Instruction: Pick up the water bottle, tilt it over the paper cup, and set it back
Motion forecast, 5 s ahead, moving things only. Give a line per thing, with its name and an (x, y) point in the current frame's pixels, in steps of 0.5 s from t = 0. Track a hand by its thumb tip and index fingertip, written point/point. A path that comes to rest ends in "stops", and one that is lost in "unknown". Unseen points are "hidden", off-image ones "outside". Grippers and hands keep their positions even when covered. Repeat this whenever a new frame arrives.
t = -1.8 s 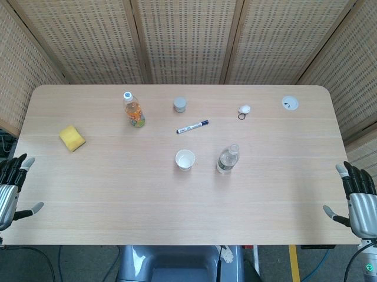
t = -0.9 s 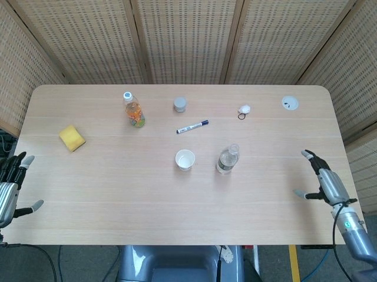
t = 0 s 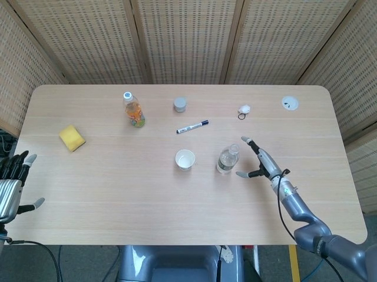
clear plastic water bottle: (227, 159) (227, 159) (226, 158) (226, 155) (228, 147) (232, 142) (227, 146) stops
left robot hand: (44, 199)/(36, 155) (43, 199)/(35, 155) (42, 197)/(32, 154) (41, 197)/(31, 153) stops
right robot hand: (237, 173)/(242, 137) (224, 170)/(229, 136) (219, 167)/(221, 146) (217, 161)/(218, 148) (221, 153)/(222, 138) (225, 148)/(224, 129) (221, 150)/(217, 133) stops

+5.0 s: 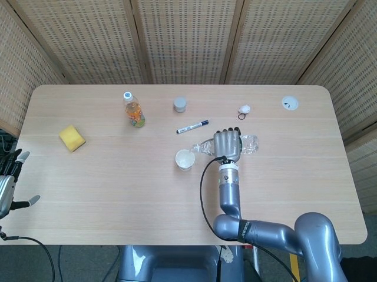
clear plastic water bottle: (228, 146) (228, 146) (228, 147) (225, 145) (229, 143) (234, 144) (238, 147) (235, 152) (236, 156) (238, 161) (239, 163)
right robot hand: (219, 149)/(217, 132) (219, 149)/(217, 132) (219, 150)/(217, 133) (219, 150)/(216, 131) (222, 150)/(224, 131) (226, 151)/(228, 135) (228, 152)/(230, 140) (225, 153)/(228, 142) (224, 156)/(234, 133) (226, 163)/(238, 129) (237, 173)/(245, 137)

